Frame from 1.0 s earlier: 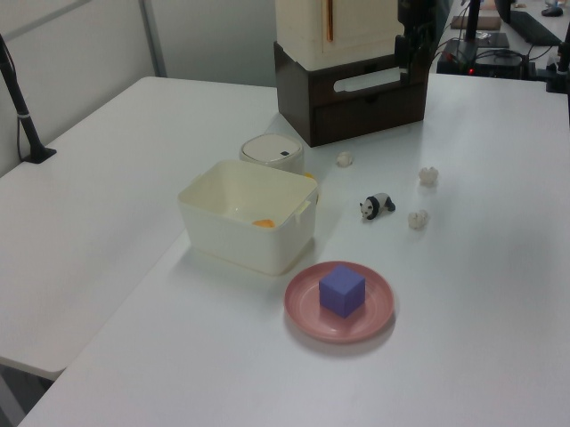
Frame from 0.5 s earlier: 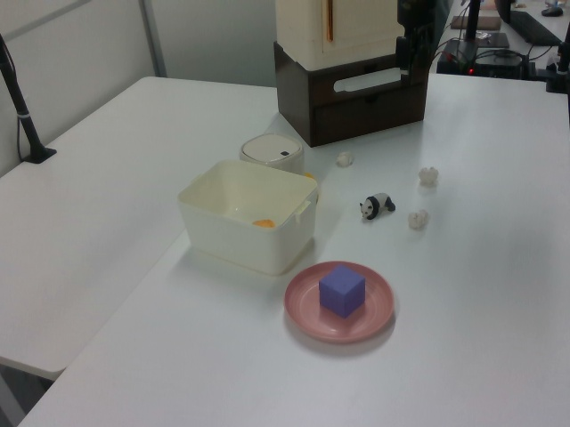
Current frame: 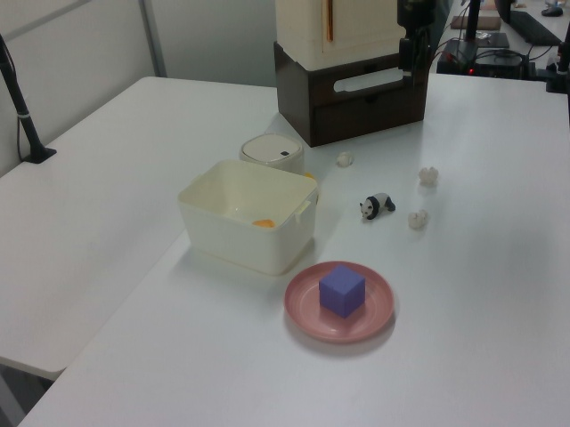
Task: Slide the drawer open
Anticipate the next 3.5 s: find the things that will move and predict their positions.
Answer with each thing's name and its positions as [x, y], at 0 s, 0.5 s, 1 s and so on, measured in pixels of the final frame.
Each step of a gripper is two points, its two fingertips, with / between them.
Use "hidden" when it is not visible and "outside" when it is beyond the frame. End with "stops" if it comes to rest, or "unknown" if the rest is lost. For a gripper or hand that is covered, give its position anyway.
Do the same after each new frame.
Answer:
dark brown drawer with white handle: [370, 79] [370, 79] [370, 79] [370, 79] [370, 80] [374, 84] [379, 90] [379, 90]
robot gripper: [406, 82]/[414, 85] [398, 83]/[401, 86] [380, 90]/[382, 93] [378, 94]/[380, 96] [376, 99]/[380, 100] [376, 105]/[380, 105] [379, 110]/[383, 112] [379, 110]/[382, 113]

